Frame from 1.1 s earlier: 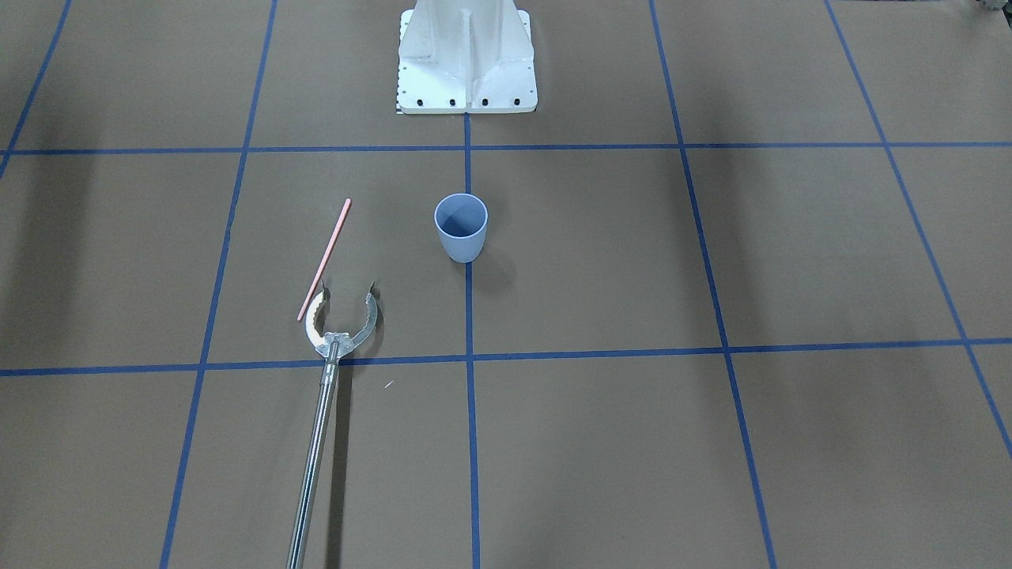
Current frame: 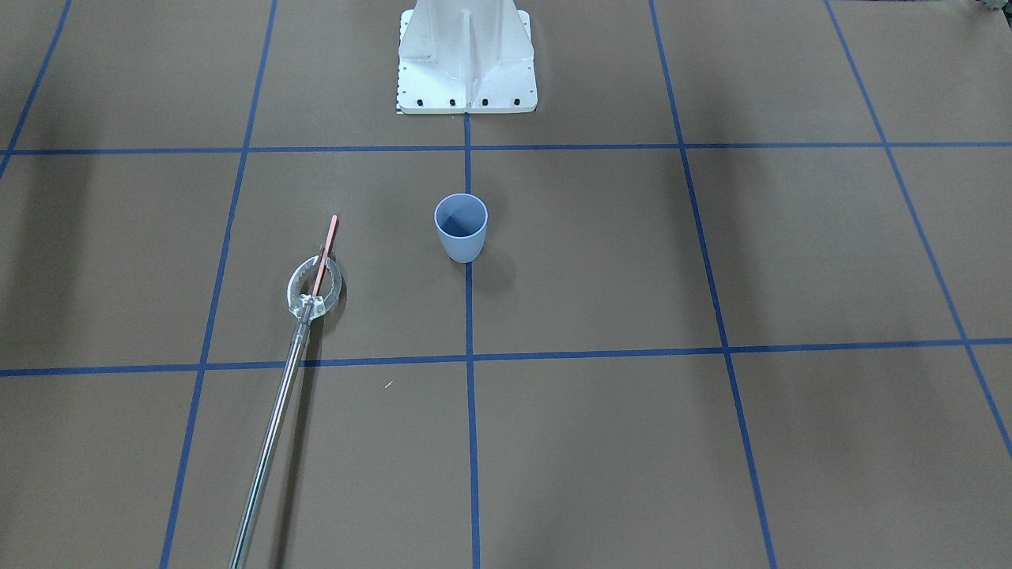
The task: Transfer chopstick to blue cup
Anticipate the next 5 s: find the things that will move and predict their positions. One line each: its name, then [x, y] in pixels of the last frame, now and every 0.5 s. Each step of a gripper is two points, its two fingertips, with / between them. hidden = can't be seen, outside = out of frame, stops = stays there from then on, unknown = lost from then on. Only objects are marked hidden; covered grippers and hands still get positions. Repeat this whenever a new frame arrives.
pink chopstick: [324, 261] [320, 314] [316, 367] [268, 373] [209, 367] [176, 347] [161, 335] hidden hidden hidden hidden
metal reacher claw: [319, 259]/[326, 261] [329, 314]/[332, 310] [338, 368]/[339, 360] [295, 375]/[295, 365] [238, 371]/[238, 360] [205, 348]/[205, 337] [190, 335]/[190, 324] outside outside outside outside

